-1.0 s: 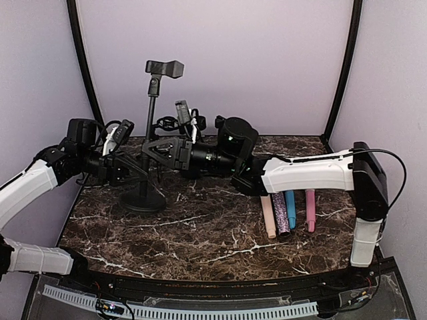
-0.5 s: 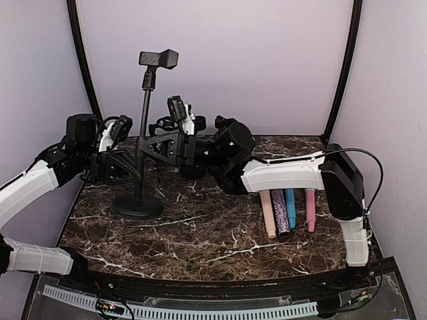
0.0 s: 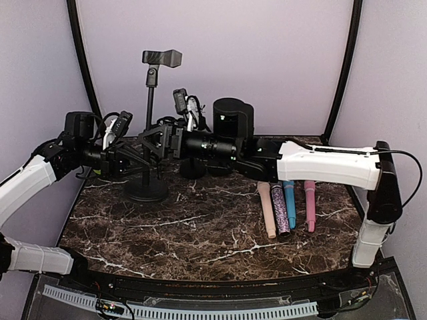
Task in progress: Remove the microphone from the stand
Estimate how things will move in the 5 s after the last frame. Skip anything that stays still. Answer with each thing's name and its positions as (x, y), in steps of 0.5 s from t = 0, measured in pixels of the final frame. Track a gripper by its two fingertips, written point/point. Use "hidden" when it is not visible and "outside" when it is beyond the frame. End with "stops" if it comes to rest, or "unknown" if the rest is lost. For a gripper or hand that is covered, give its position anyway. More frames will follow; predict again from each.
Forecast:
black round-base microphone stand: (148, 138) (149, 139) (151, 139) (152, 138) (150, 129) (151, 129) (141, 128) (133, 131) (139, 143) (142, 146) (189, 159)
robot's left gripper: (151, 164)/(149, 166) (151, 162)/(150, 165) (150, 164)/(149, 166) (149, 163)/(146, 165) (148, 153)/(146, 155) (149, 152)/(148, 155) (143, 155)/(140, 157) (137, 159)/(132, 162) (143, 153)/(140, 156) (145, 152)/(142, 154) (148, 143)/(140, 158)
robot's right gripper: (139, 139)/(154, 140) (137, 152)/(149, 151) (139, 153)/(144, 152) (141, 151)/(142, 151) (145, 134)/(155, 136) (144, 131)/(151, 131) (132, 132)/(133, 131) (130, 137)/(124, 137) (136, 118)/(147, 118) (134, 135)/(145, 133) (149, 144)/(154, 141)

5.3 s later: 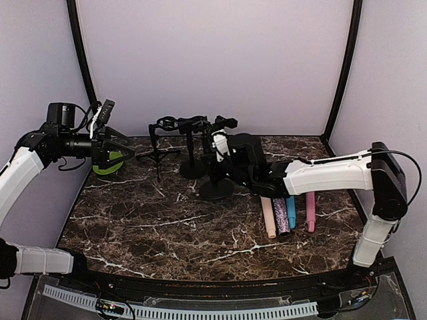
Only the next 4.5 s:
black round-base microphone stand: (216, 166) (243, 142) (248, 149) (249, 156) stops
robot's left gripper: (132, 142)/(134, 154) (125, 150)/(131, 161) (122, 150)/(129, 160) (120, 151)/(128, 161) (112, 150)/(123, 159) (101, 166)/(118, 171) (106, 175)/(122, 178) (103, 166)/(120, 171) (108, 168)/(126, 174) (106, 169)/(126, 176)
robot's right gripper: (203, 157)/(208, 154) (238, 134)/(243, 133) (243, 141)/(248, 140) (242, 145)/(263, 143) (252, 137)/(279, 137) (335, 142)/(359, 157) (352, 172)/(374, 186) (334, 171)/(357, 179) (330, 166)/(353, 171) (330, 165)/(353, 171)

